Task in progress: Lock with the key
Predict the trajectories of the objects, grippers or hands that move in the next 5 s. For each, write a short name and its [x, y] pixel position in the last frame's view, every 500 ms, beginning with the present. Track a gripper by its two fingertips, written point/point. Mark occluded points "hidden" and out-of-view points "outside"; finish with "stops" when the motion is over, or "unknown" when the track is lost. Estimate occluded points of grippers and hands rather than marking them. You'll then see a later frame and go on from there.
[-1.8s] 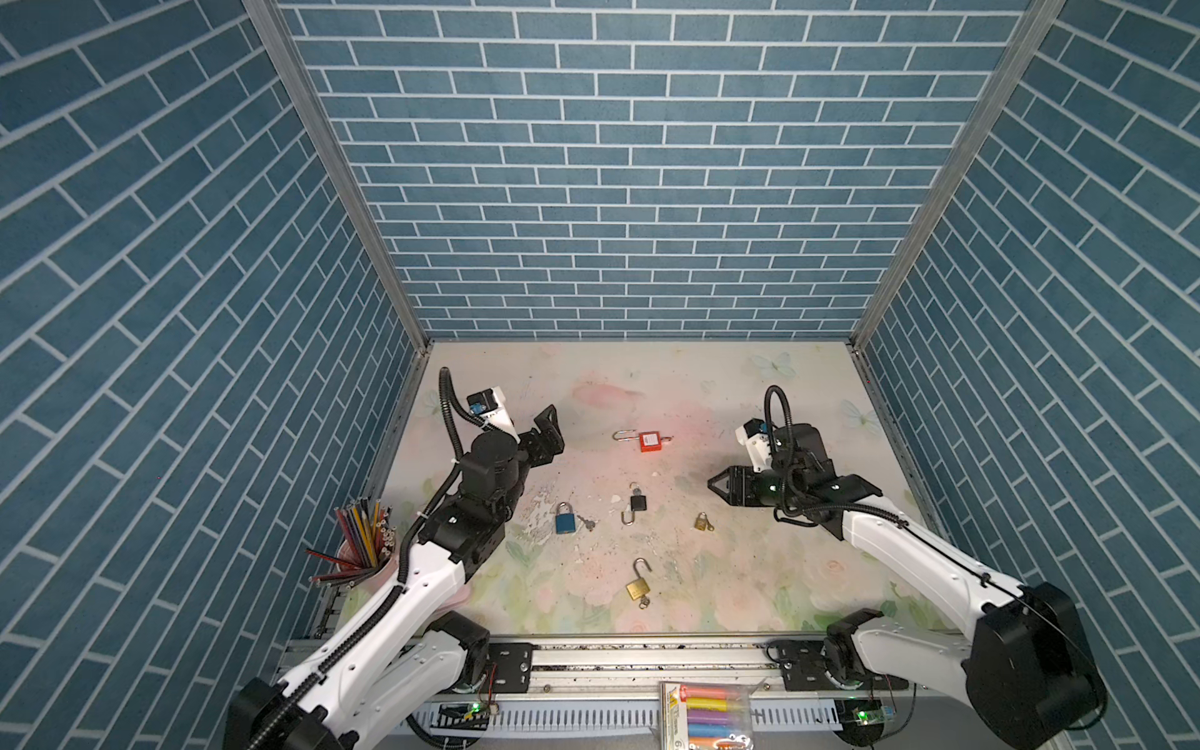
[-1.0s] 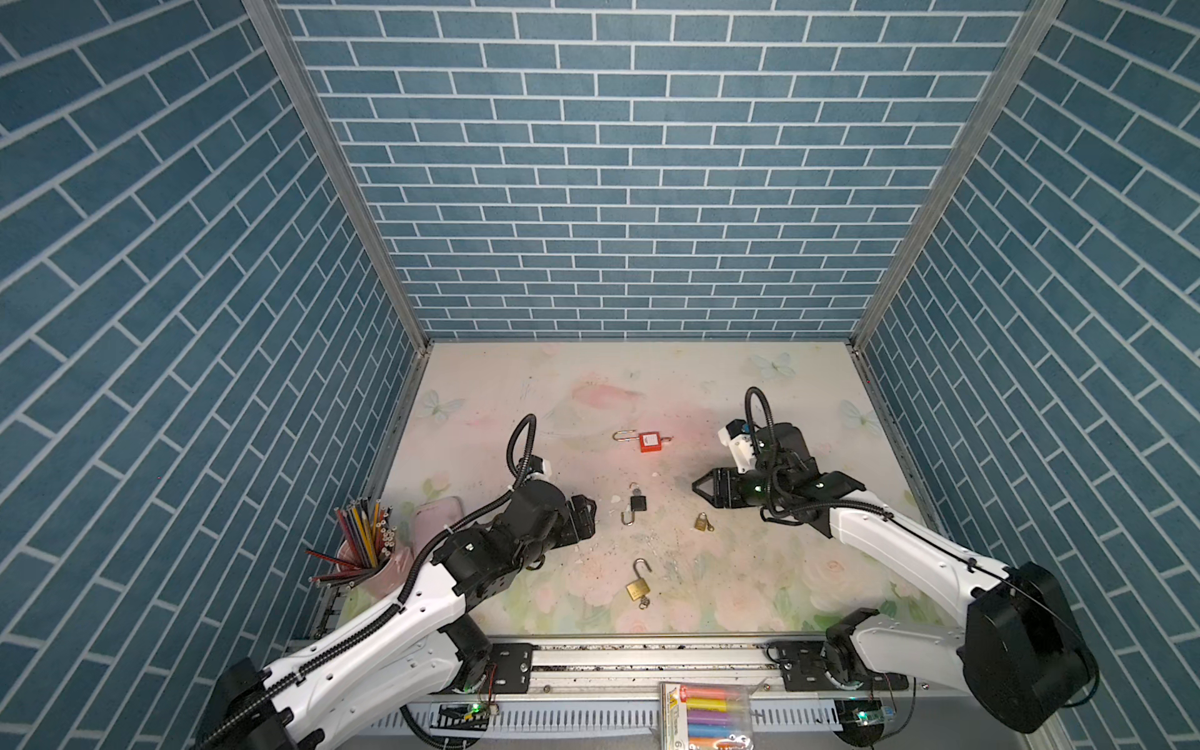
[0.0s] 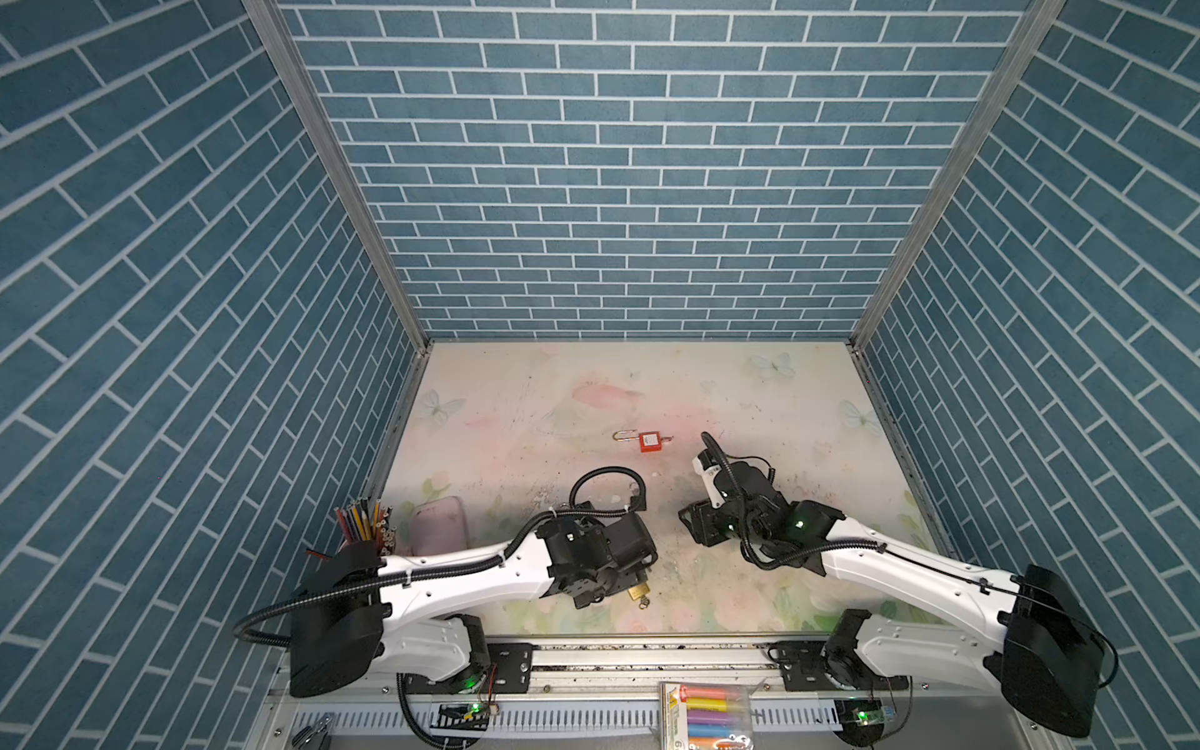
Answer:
brass padlock with key: [639, 583] hidden hidden hidden hidden hidden hidden [641, 472] [646, 473] stops
robot's left gripper: [597, 587]/[636, 570] [619, 605]/[653, 589] [634, 600]/[657, 588] [633, 600]/[657, 588] [630, 601]/[652, 585] [631, 600]/[646, 587] [638, 568]/[654, 561] [626, 475]/[642, 482] [630, 458]/[642, 474] [643, 470]/[652, 487] [644, 468]/[653, 485]
robot's right gripper: [680, 515]/[702, 507] [693, 521]/[717, 513] [700, 525]/[723, 517] [700, 525]/[724, 516] [701, 525]/[724, 516] [702, 522]/[725, 513] [706, 514]/[730, 507] [707, 480]/[725, 474] [682, 485]/[695, 476] [671, 472]/[686, 465] [674, 468]/[689, 462]

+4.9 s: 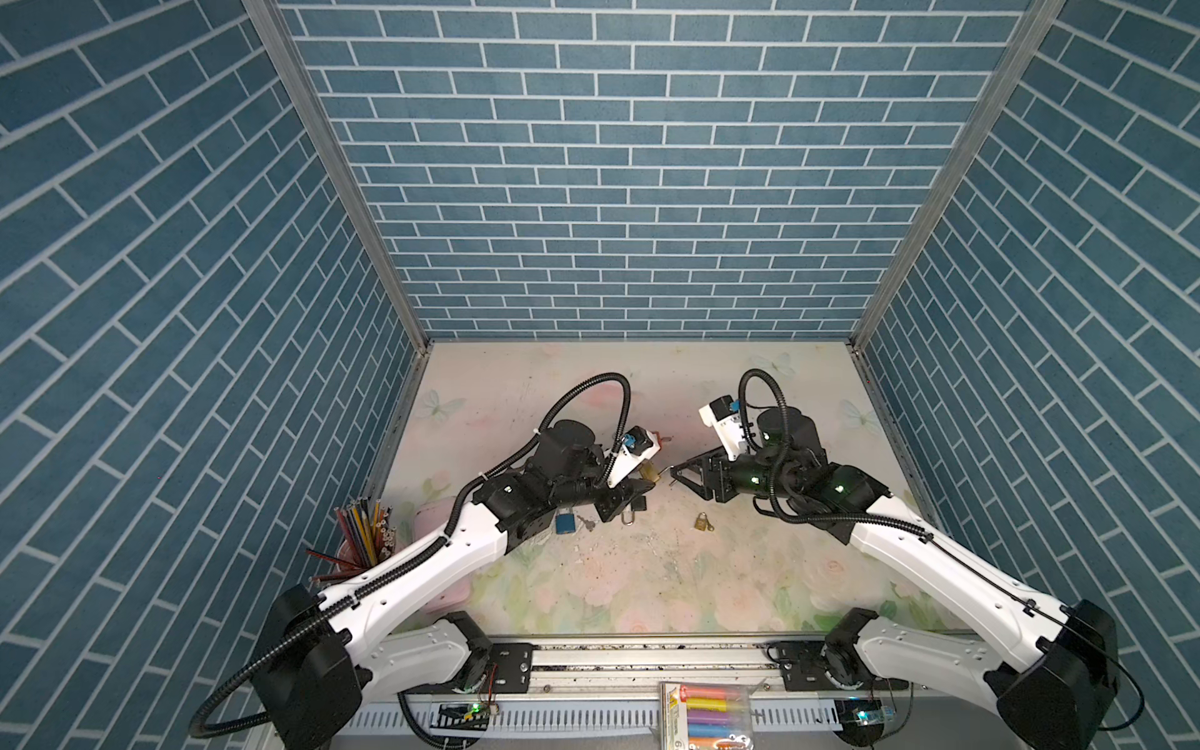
brass padlock with key: [652, 474] [654, 473] [655, 471] [659, 466] [661, 472] [662, 496] [656, 519] [650, 542] stops
robot's left gripper: [644, 469]/[653, 485] [644, 468]/[653, 484] [647, 467]/[656, 484] [649, 461]/[659, 477] [652, 467]/[661, 484] [650, 491]/[658, 509] [638, 523]/[648, 538] [628, 545]/[640, 557] [633, 547]/[645, 559] stops
robot's right gripper: [673, 470]/[688, 463] [674, 468]/[691, 461] [678, 470]/[694, 462] [680, 479]/[695, 472] [684, 464]/[697, 460] [707, 447]/[725, 447] [711, 465]/[729, 465] stops

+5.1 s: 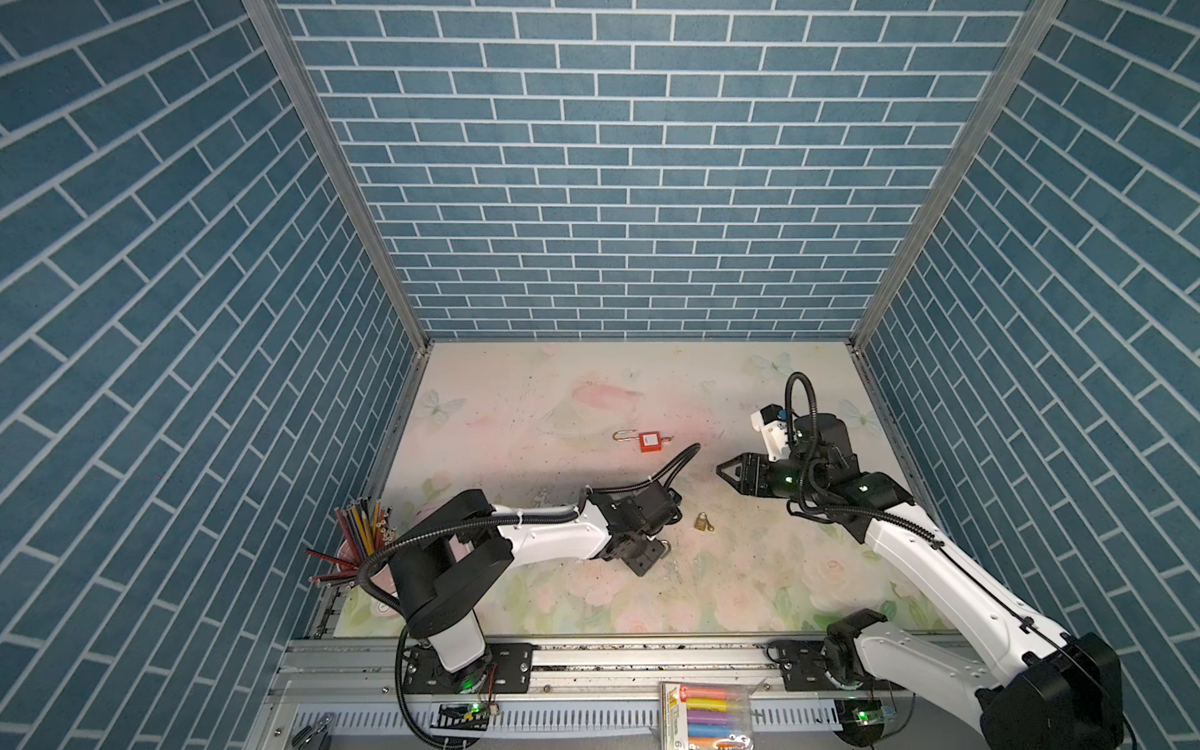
brass padlock with key: [649, 547] [649, 547] [675, 519] [673, 512] stops
robot's left gripper: [634, 540]/[652, 558] [635, 544]/[647, 557] [665, 506]/[673, 525] [673, 501]/[679, 521] [671, 499]/[678, 519] [670, 496]/[677, 516] [664, 487]/[676, 517] [666, 487]/[677, 512] [668, 491]/[676, 511] stops
robot's right gripper: [719, 469]/[736, 471] [722, 466]/[739, 469] [723, 466]/[735, 468] [680, 500]/[690, 499] [673, 506]/[677, 505] [673, 502]/[674, 502] [671, 498]/[672, 497] [670, 500]/[672, 499] [670, 497]/[673, 497] [692, 488]/[701, 485] [689, 506]/[699, 503]

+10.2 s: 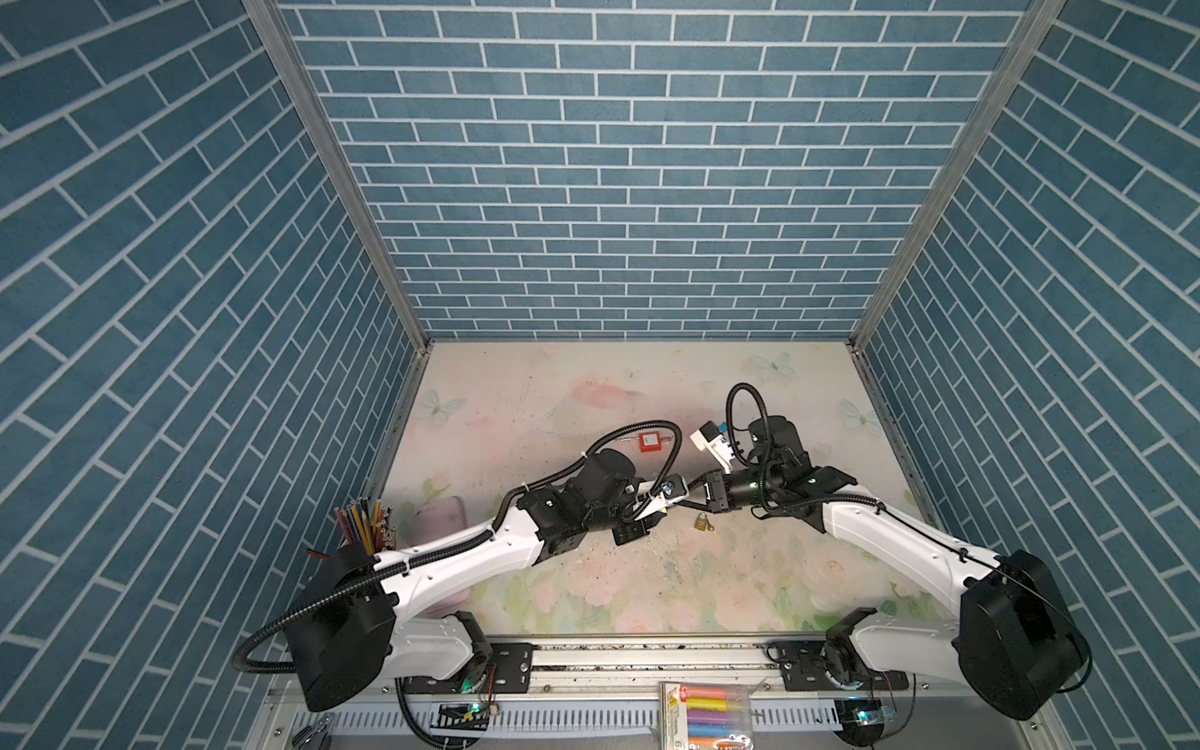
brass padlock with key: [666, 499] [664, 499] [664, 496] [661, 480] [634, 464] hidden hidden hidden hidden hidden hidden
robot's left gripper: [660, 496]/[666, 515] [660, 493]/[666, 511] [658, 493]/[665, 511] [661, 475]/[673, 491] [639, 461]/[653, 458] [624, 472]/[632, 459] stops
robot's right gripper: [672, 501]/[673, 501] [668, 498]/[669, 498] [666, 497]/[667, 497] [681, 454]/[691, 452] [713, 463]/[724, 456] [677, 474]/[686, 470] [648, 473]/[655, 469] [630, 474]/[634, 472] [626, 475]/[629, 473] stops

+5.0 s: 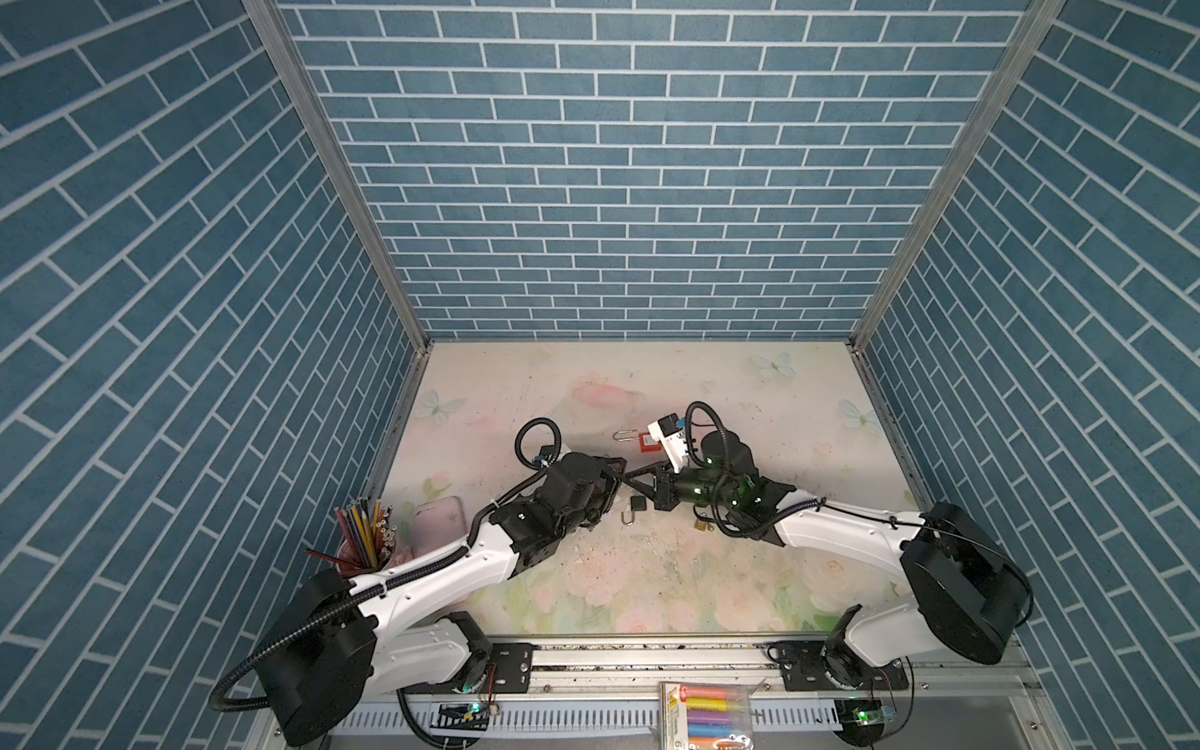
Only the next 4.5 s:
robot's left gripper: [618, 476]/[624, 461] [613, 472]/[619, 457] [572, 452]/[578, 437] [599, 444]/[610, 432] [611, 459]/[622, 447] stops

